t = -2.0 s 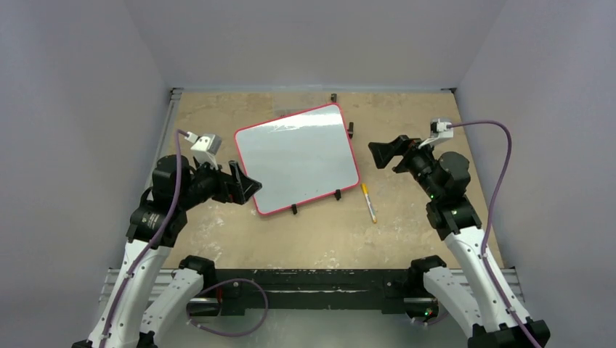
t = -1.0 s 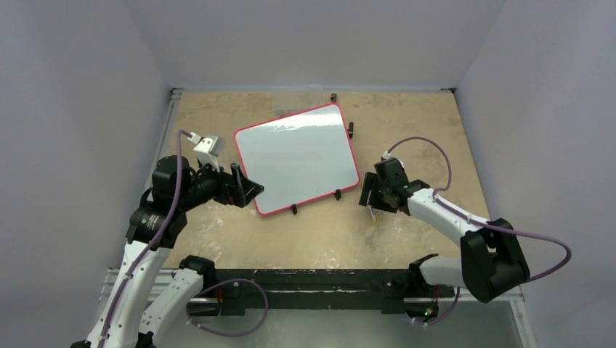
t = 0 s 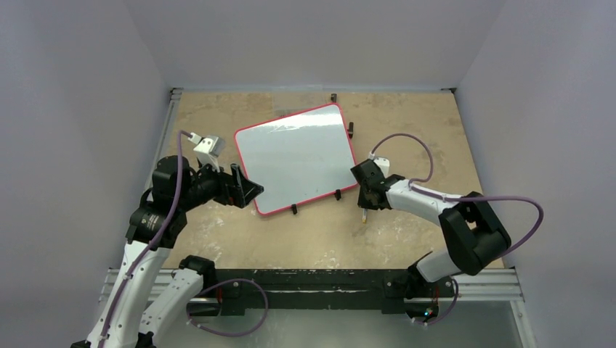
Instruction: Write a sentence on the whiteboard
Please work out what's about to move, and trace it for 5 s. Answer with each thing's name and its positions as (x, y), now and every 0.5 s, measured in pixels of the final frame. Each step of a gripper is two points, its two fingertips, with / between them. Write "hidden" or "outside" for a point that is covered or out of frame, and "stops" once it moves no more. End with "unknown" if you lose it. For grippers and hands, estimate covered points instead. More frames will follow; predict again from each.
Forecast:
white marker pen: (366, 204) (371, 194) (352, 184) (324, 187) (306, 203) (304, 208) (304, 209) (304, 206) (307, 183) (314, 150) (313, 146)
yellow marker cap: hidden (373, 174) (349, 165) (313, 170) (290, 191) (288, 194) hidden (286, 194) (287, 176) (287, 145) (284, 142)
robot's left gripper: (241, 181)/(262, 187) (245, 180)/(265, 188) (263, 186)/(277, 196) (276, 183)/(287, 192) (282, 191)/(292, 202) (284, 193)/(292, 201) (288, 197)/(291, 201) (290, 200)/(291, 201) (293, 181)/(294, 182) (296, 147)/(296, 148) (295, 142)/(295, 143)
robot's right gripper: (366, 204)/(366, 204) (373, 196)/(373, 196) (350, 185)/(350, 185) (323, 190)/(323, 190) (307, 207)/(307, 207) (303, 210)/(303, 210) (299, 209)/(299, 209) (295, 210)/(305, 190) (306, 193)/(326, 173) (304, 166)/(310, 149) (298, 151)/(299, 143)

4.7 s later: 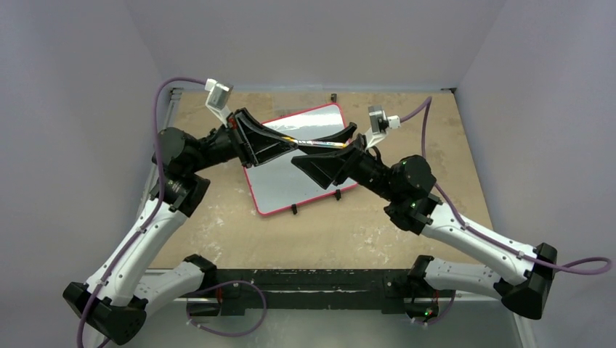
white marker pen: (315, 143) (312, 148) (311, 140) (312, 144) (310, 147) (311, 147) (310, 151) (308, 158) (307, 163) (307, 161) (303, 151)
yellow marker cap: (286, 139) (282, 144) (282, 138) (282, 140) (280, 143) (281, 144) (282, 149) (280, 155) (280, 159) (280, 159) (276, 151)
robot's left gripper: (296, 142)/(296, 143) (291, 146)/(291, 147) (292, 142)/(292, 143) (292, 144)/(292, 145) (293, 141)/(294, 150) (281, 150)/(285, 159) (286, 150)/(288, 157) (290, 158)/(290, 159) (288, 165)/(288, 166) (287, 158)/(287, 159) (284, 153)/(284, 154)
robot's right gripper: (295, 160)/(297, 147) (302, 143)/(303, 137) (294, 145)/(296, 139) (295, 144)/(295, 143) (296, 145)/(296, 144) (300, 146)/(300, 145) (299, 150)/(300, 149) (294, 157)/(294, 156) (293, 160)/(293, 159) (312, 156)/(312, 155) (330, 158)/(332, 152)

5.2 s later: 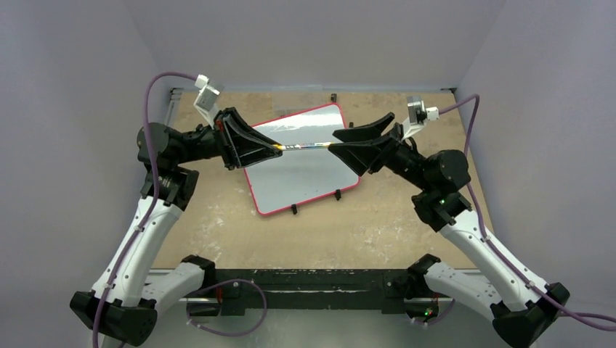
white marker pen: (301, 146) (314, 142) (325, 140) (325, 138) (324, 137) (320, 136) (317, 134) (316, 137) (315, 141) stops
yellow marker cap: (274, 147) (286, 140) (298, 133) (298, 136) (297, 141) (294, 141) (292, 140) (290, 145) (289, 149) stops
robot's left gripper: (281, 149)/(280, 150) (298, 145)/(298, 146) (305, 138)/(304, 139) (305, 139)/(305, 140) (306, 146)/(306, 147) (303, 153)/(303, 154) (299, 145)/(299, 146) (298, 146)/(298, 147) (295, 154)/(295, 156) stops
robot's right gripper: (331, 146)/(334, 135) (318, 137)/(318, 132) (312, 136)/(312, 131) (308, 135)/(308, 131) (306, 135)/(306, 132) (306, 148)/(307, 139) (303, 159)/(304, 149) (303, 157)/(303, 150) (301, 152)/(301, 145) stops

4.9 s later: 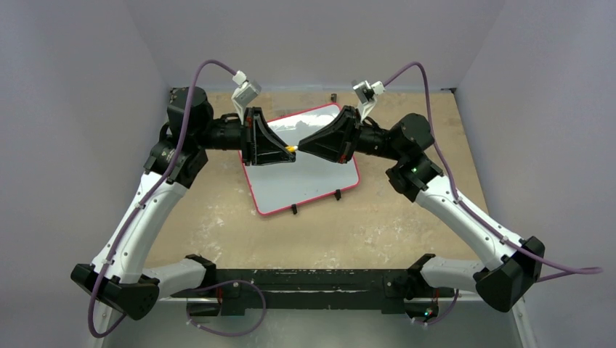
white marker pen: (315, 142) (316, 145) (317, 145) (335, 140) (352, 136) (372, 136) (391, 136) (399, 137) stops
yellow marker cap: (289, 149) (290, 152) (291, 152) (285, 151) (286, 151) (290, 152) hidden hidden hidden (354, 222) (357, 228)
robot's left gripper: (295, 156)/(295, 157) (296, 156)/(296, 157) (296, 155)/(296, 157) (299, 157)/(300, 158) (287, 155)/(287, 157) (311, 172)/(312, 173) (336, 198)/(337, 199) (348, 205)/(349, 206) (352, 206)/(353, 207) (351, 203)/(358, 209) (343, 185)/(359, 203)
robot's right gripper: (299, 148)/(299, 148) (299, 151)/(299, 151) (302, 148)/(302, 148) (311, 152)/(311, 152) (345, 135)/(346, 135) (368, 129)/(369, 129) (382, 134)/(383, 134) (390, 133)/(391, 133) stops

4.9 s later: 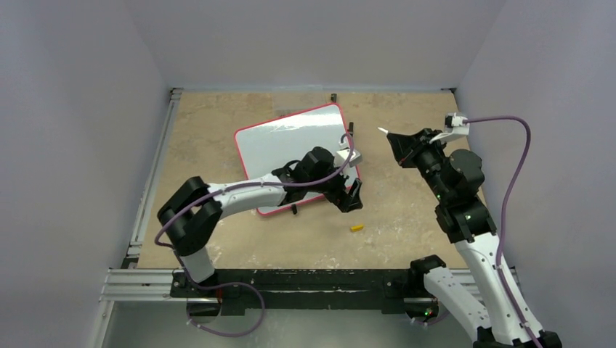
white marker pen: (400, 138) (396, 139) (390, 144) (387, 148) (383, 150) (382, 152) (382, 153) (381, 155) (381, 156) (377, 158) (335, 169)
red-framed whiteboard: (297, 159) (297, 159) (297, 159) (297, 159) (297, 159) (297, 159) (302, 163) (308, 167) stops
robot's left gripper: (346, 190)/(361, 206) (293, 150)/(315, 170) (244, 128)/(267, 134) (257, 102)/(270, 105) (265, 109)/(273, 111) (273, 122)/(278, 123) (284, 134)/(285, 134) (290, 140)/(293, 142) (291, 141)/(292, 142) stops
robot's right gripper: (391, 134)/(391, 134) (387, 135)/(388, 135) (381, 140)/(381, 139) (377, 144)/(378, 144) (372, 147)/(372, 147) (371, 149)/(372, 149) (371, 150)/(372, 150) (371, 153)/(372, 152) (371, 153)/(371, 153) (367, 155)/(367, 155) (318, 174)/(319, 174)

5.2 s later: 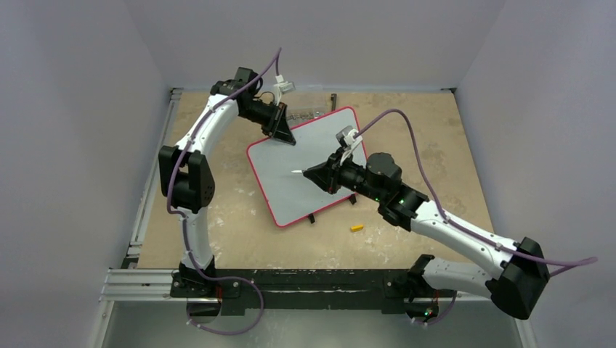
white marker pen: (317, 174) (312, 174) (307, 173) (304, 174) (299, 175) (294, 171) (291, 165) (287, 165) (289, 174) (297, 176) (297, 177)
robot's right gripper: (306, 172)/(306, 172) (293, 174)/(294, 173) (294, 171)/(295, 170) (294, 171)/(295, 171) (289, 175)/(290, 174) (283, 169)/(283, 168) (283, 160)/(283, 160) (277, 161)/(278, 160) (278, 171)/(279, 171) (289, 172)/(289, 172) (287, 172)/(288, 171)

